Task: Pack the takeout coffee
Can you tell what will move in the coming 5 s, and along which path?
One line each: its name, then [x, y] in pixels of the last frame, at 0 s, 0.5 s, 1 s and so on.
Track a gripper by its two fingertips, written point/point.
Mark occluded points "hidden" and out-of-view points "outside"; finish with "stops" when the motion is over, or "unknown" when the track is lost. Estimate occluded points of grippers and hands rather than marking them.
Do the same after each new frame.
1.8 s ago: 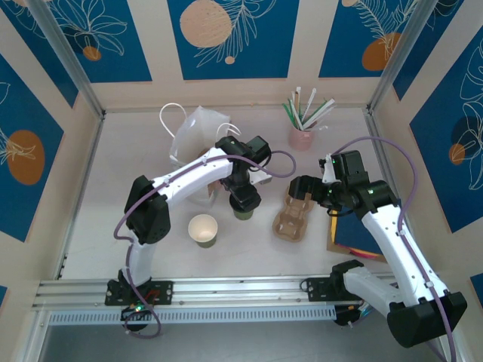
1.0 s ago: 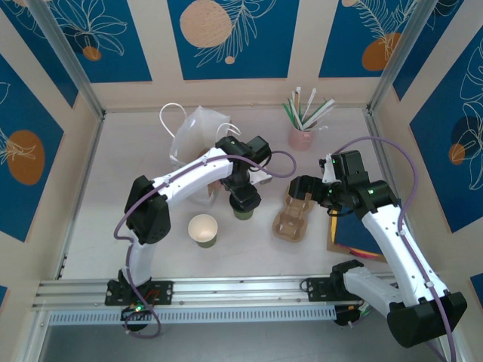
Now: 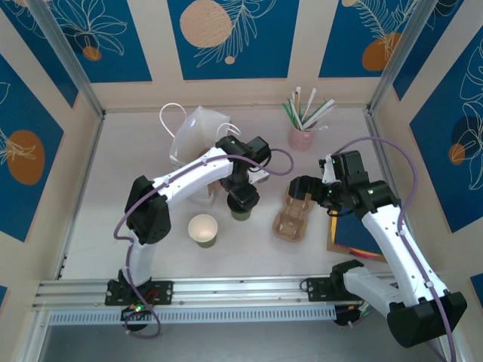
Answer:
green cup with black lid: [240, 206] [240, 207] [240, 208] [240, 207] [240, 206] [241, 204] [242, 195] [236, 187] [231, 176] [224, 165] [211, 156]
robot's left gripper: [235, 194]/[247, 206] [233, 195]/[248, 204] [233, 197]/[249, 205] [233, 197]/[249, 204] [234, 196]/[250, 203] [234, 194]/[250, 201] [235, 186]/[251, 193] [228, 178]/[245, 186] [220, 169]/[238, 176] [211, 160]/[230, 168] [197, 152]/[217, 159]
robot's right gripper: [293, 190]/[318, 197] [292, 189]/[317, 196] [292, 189]/[317, 196] [292, 189]/[317, 196] [292, 189]/[317, 196] [293, 190]/[318, 197] [292, 190]/[316, 197] [287, 185]/[311, 191] [281, 181]/[306, 186] stops

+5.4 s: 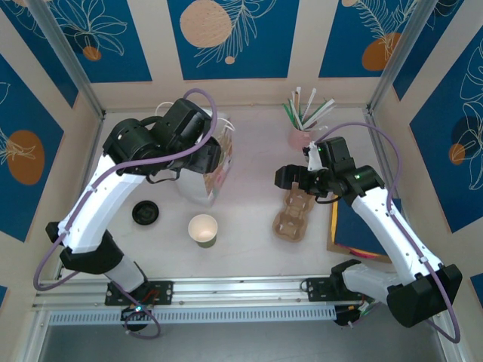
green cup with black lid: [205, 153] [208, 150] [189, 147] [192, 146] [194, 146] [196, 147] [196, 151] [197, 154] [198, 156] [199, 160] [200, 162]
robot's left gripper: [191, 149]/[211, 155] [191, 148]/[212, 154] [172, 145]/[194, 151] [176, 138]/[197, 143] [183, 138]/[202, 143] [185, 142]/[204, 146] [186, 147]/[203, 150] [188, 152]/[205, 155] [190, 155]/[206, 159] [189, 162]/[205, 166] [189, 166]/[205, 171]
robot's right gripper: [278, 180]/[302, 185] [278, 180]/[302, 185] [276, 180]/[300, 184] [276, 180]/[301, 184] [276, 180]/[301, 184] [277, 177]/[301, 182] [276, 175]/[300, 181] [276, 172]/[299, 178] stops

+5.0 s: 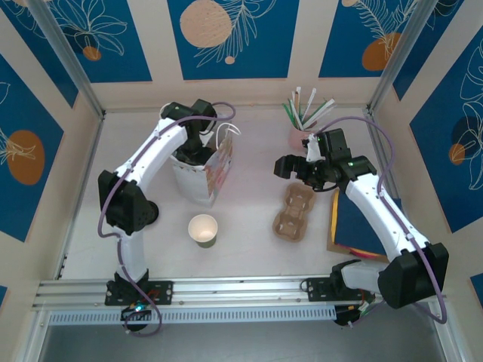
robot's right gripper: [277, 171]/[300, 177] [277, 172]/[300, 179] [277, 172]/[299, 179] [277, 174]/[300, 181] [277, 175]/[300, 181] [277, 175]/[299, 182] [277, 175]/[299, 182] [277, 175]/[299, 182] [277, 175]/[299, 182] [274, 174]/[295, 180] [270, 174]/[291, 179]

